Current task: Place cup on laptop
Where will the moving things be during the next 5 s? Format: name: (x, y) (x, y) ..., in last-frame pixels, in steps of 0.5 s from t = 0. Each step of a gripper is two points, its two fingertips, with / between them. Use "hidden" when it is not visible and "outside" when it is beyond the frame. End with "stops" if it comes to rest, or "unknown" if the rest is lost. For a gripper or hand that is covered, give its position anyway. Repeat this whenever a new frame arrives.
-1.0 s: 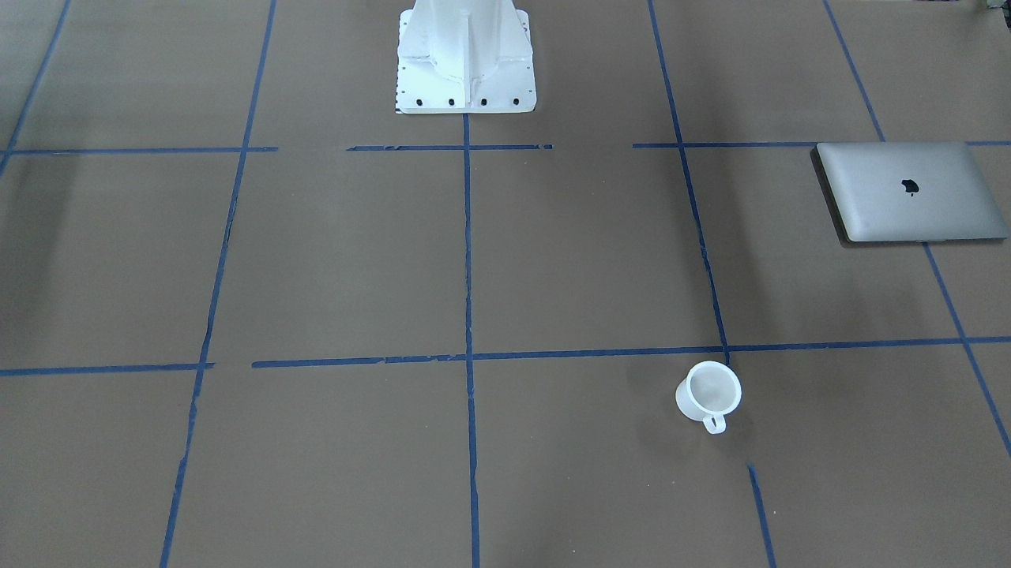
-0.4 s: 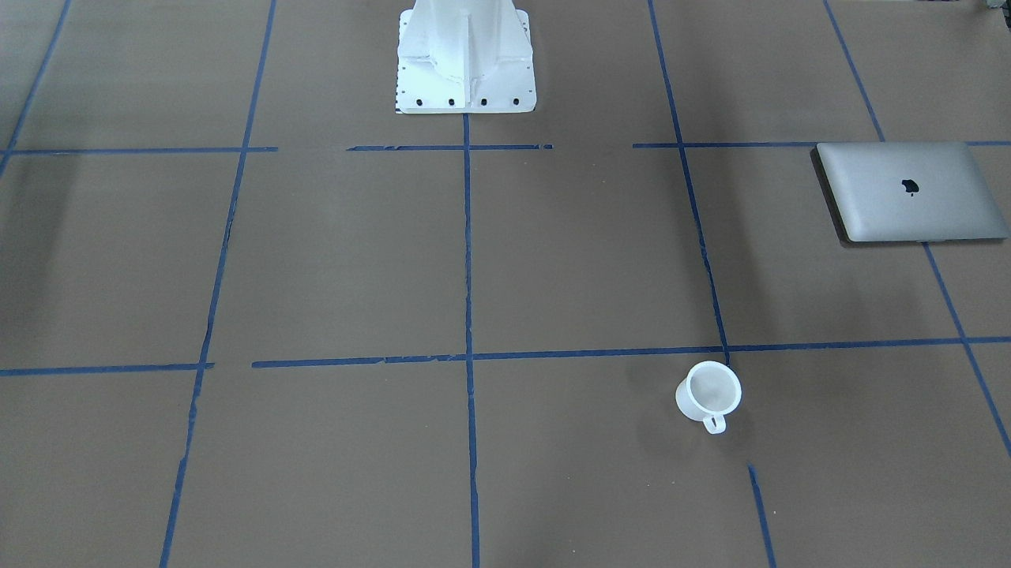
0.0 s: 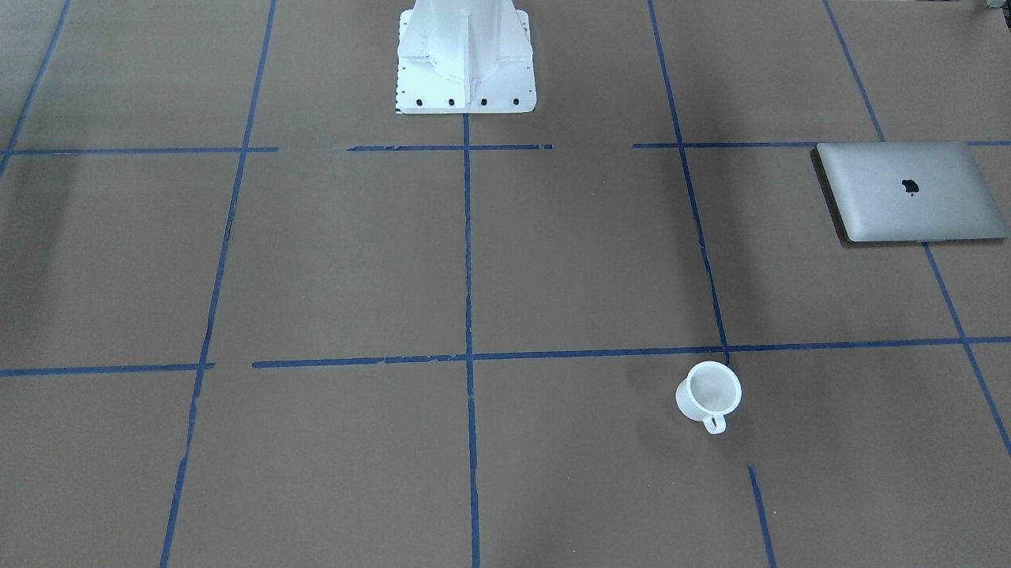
white cup: (708, 394) (708, 394) (708, 394) (708, 394) (708, 394) (708, 394) (737, 374) (778, 346) (819, 317) (862, 278) (907, 235)
black robot gripper: outside outside (845, 347)/(874, 347) (764, 393)/(795, 393) (705, 421)/(737, 421) (706, 423)/(728, 423) (737, 402)/(754, 402) (780, 373)/(795, 373) (823, 344)/(835, 344) (867, 304)/(878, 304) (912, 258)/(922, 258)

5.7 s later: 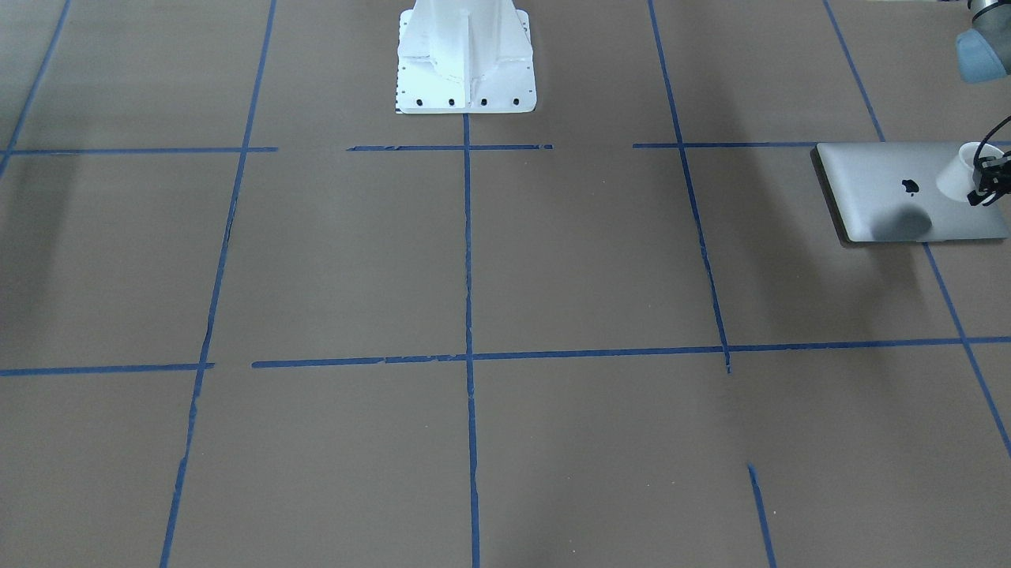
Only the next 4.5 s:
white cup: (968, 174) (950, 174) (933, 175) stops
black robot gripper: (975, 194)/(984, 194) (954, 195)/(964, 195) (935, 195)/(945, 195) (936, 193)/(949, 193) (937, 190)/(952, 190) outside outside outside outside outside

